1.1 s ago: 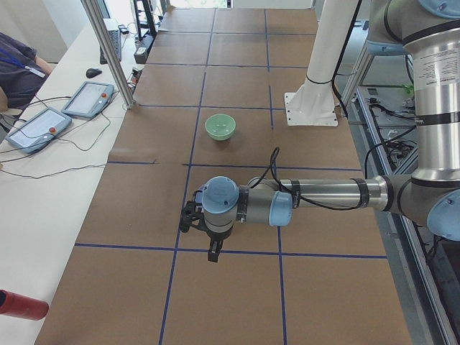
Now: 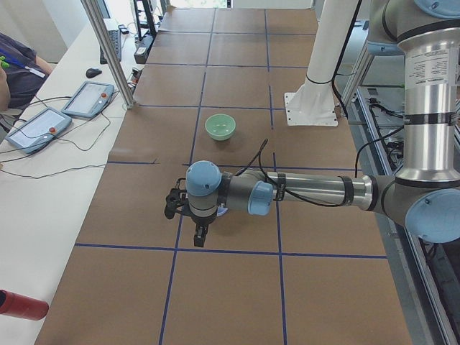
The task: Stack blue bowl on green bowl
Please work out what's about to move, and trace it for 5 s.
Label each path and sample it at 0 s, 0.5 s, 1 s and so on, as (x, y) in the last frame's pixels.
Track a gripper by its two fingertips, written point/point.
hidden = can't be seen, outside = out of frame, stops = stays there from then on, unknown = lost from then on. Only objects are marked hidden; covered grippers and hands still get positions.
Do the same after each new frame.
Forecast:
blue bowl: (212, 203) (212, 203) (212, 203) (212, 203) (210, 189) (209, 171) (211, 153) (215, 134) (217, 121) stops
robot gripper: (195, 246)/(203, 247) (197, 236)/(203, 236) (203, 229)/(209, 230) (209, 223)/(215, 223) (210, 207)/(215, 207) (209, 188)/(215, 188) (215, 167)/(220, 167) (221, 146)/(226, 145) (225, 130)/(231, 130) (227, 132)/(232, 130) (220, 148)/(226, 148)

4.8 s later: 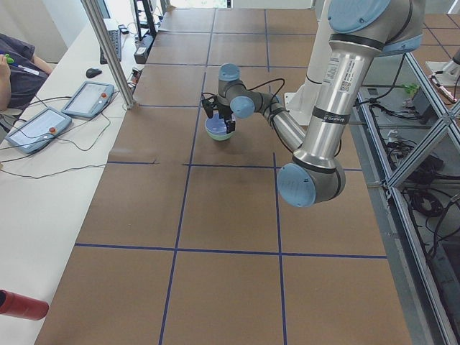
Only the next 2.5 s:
robot gripper: (228, 132)/(234, 131) (208, 173)/(215, 173) (197, 217)/(204, 219) (202, 257)/(209, 258) (211, 269)/(218, 270) (209, 267)/(217, 268)

